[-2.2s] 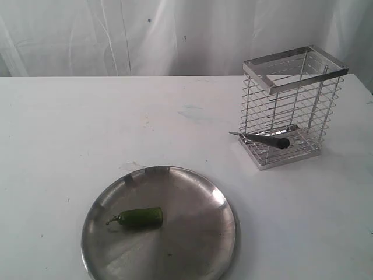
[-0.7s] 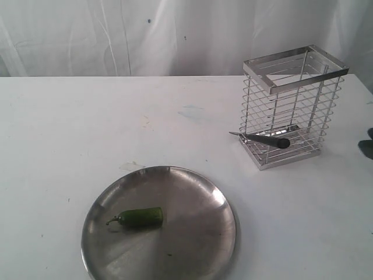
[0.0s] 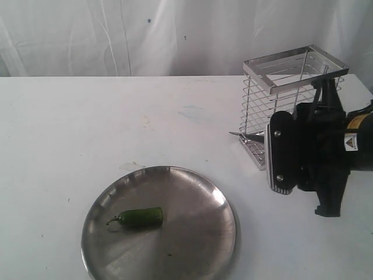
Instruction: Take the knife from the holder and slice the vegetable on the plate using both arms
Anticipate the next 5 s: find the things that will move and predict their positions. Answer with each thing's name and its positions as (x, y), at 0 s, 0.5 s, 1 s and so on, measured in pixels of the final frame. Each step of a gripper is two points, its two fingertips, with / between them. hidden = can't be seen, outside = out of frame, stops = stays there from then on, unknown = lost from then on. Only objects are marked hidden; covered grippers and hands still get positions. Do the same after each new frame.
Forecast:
black knife: (263, 139) (263, 139) (263, 140) (262, 140) hidden (279, 99) (257, 95) (243, 142) (230, 200) (212, 220) (212, 229)
robot's right gripper: (287, 174)/(285, 132) (273, 163)/(272, 131) (277, 160)/(276, 136) (275, 150)/(276, 138) (283, 137)/(288, 126) (277, 116)/(285, 107) (276, 102)/(286, 94) (238, 180)/(246, 171) (232, 213)/(239, 204) (228, 252)/(235, 243) (238, 264)/(244, 255)

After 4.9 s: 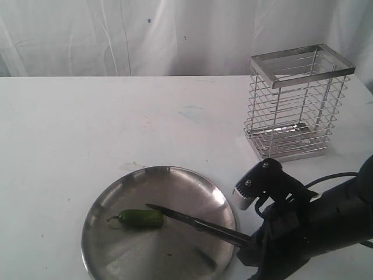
black knife: (212, 229) (212, 230) (213, 230) (213, 231) (212, 237) (209, 237) (207, 238) (205, 240) (211, 233) (223, 237) (218, 242)
green vegetable: (139, 218) (139, 218) (139, 218) (139, 218) (139, 218) (139, 218) (140, 218) (140, 218) (138, 223) stops
robot's right gripper: (237, 265)/(243, 255) (246, 267)/(251, 257) (248, 273)/(253, 264) (247, 274)/(253, 264) (246, 279)/(255, 265) (231, 269)/(239, 256) (229, 273)/(237, 260) (229, 277)/(237, 265) (244, 268)/(252, 256) (253, 271)/(262, 259) outside/(255, 273)

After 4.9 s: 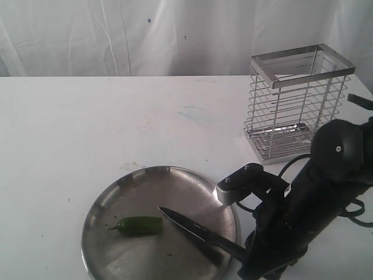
black knife: (219, 242) (214, 243) (211, 245) (213, 247) (212, 245) (211, 232) (210, 216) (212, 197) (214, 183) (210, 174) (209, 170)
robot's right gripper: outside/(254, 268) outside/(250, 279) outside/(241, 271) outside/(239, 272) outside outside (222, 253)/(228, 247) (227, 214)/(235, 209) (221, 233)/(231, 227) (217, 206)/(228, 202) (213, 213)/(224, 208)

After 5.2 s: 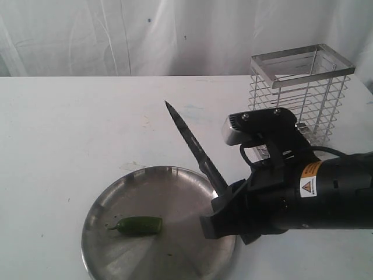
black knife: (209, 169) (210, 178) (212, 184) (213, 188) (214, 192) (225, 198) (244, 204) (241, 221) (222, 232) (202, 236) (200, 237)
green vegetable: (138, 225) (138, 225) (138, 225) (139, 225) (139, 224) (145, 224) (153, 225) stops
robot's left gripper: outside (2, 219)/(28, 256) (70, 198)/(92, 231) (116, 190)/(129, 223) (124, 205)/(135, 236) (123, 216)/(140, 226) (136, 230)/(156, 234) (128, 203)/(162, 211) (117, 172)/(154, 179) (128, 170)/(163, 176) (132, 172)/(166, 178)
robot's right gripper: (214, 213)/(224, 208) (218, 224)/(228, 218) (219, 228)/(230, 222) (221, 237)/(232, 231) (221, 237)/(232, 231) (243, 231)/(253, 224) (258, 243)/(268, 236) (258, 254)/(268, 247) (233, 265)/(242, 258) (213, 276)/(222, 268) (212, 276)/(221, 268)

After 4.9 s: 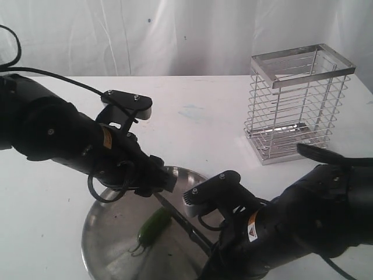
black knife: (201, 239) (197, 235) (197, 236) (196, 240) (193, 241) (192, 240) (189, 237) (188, 238) (188, 241) (187, 243) (187, 245)
robot's left gripper: (131, 172)/(166, 178) (134, 171)/(168, 177) (134, 175)/(168, 182) (134, 175)/(168, 181) (134, 177)/(167, 184) (134, 177)/(167, 184) (138, 174)/(158, 181) (136, 174)/(155, 178) (142, 192)/(160, 197) (140, 176)/(159, 181) (139, 195)/(157, 201)
robot's right gripper: (213, 277)/(222, 269) (209, 272)/(218, 264) (209, 274)/(218, 266) (209, 276)/(218, 269) (204, 277)/(212, 269) (202, 276)/(211, 269) (198, 271)/(207, 264) (198, 272)/(207, 264) (198, 272)/(207, 265) (199, 273)/(207, 266) (201, 278)/(209, 270)

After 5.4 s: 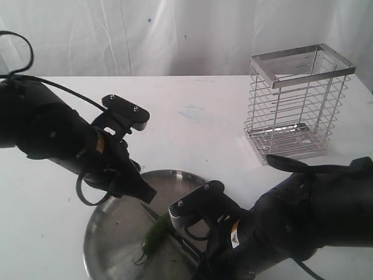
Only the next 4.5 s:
black knife: (187, 246) (189, 248) (193, 249) (199, 249) (201, 248) (202, 246) (208, 247) (212, 250) (216, 253) (207, 249)
green vegetable: (156, 234) (159, 234) (162, 238) (167, 242) (169, 243) (169, 239) (169, 234) (167, 232) (165, 230) (158, 226)
round steel plate: (161, 231) (162, 232) (165, 233) (169, 232) (170, 232) (173, 230) stops
robot's left gripper: (121, 175)/(140, 183) (109, 225)/(129, 233) (116, 221)/(149, 231) (128, 230)/(161, 241) (132, 224)/(166, 233) (141, 232)/(163, 238) (147, 228)/(164, 231) (142, 220)/(163, 221) (139, 219)/(166, 221) (128, 202)/(154, 203)
robot's right gripper: outside/(213, 276) outside outside outside outside outside outside outside outside outside

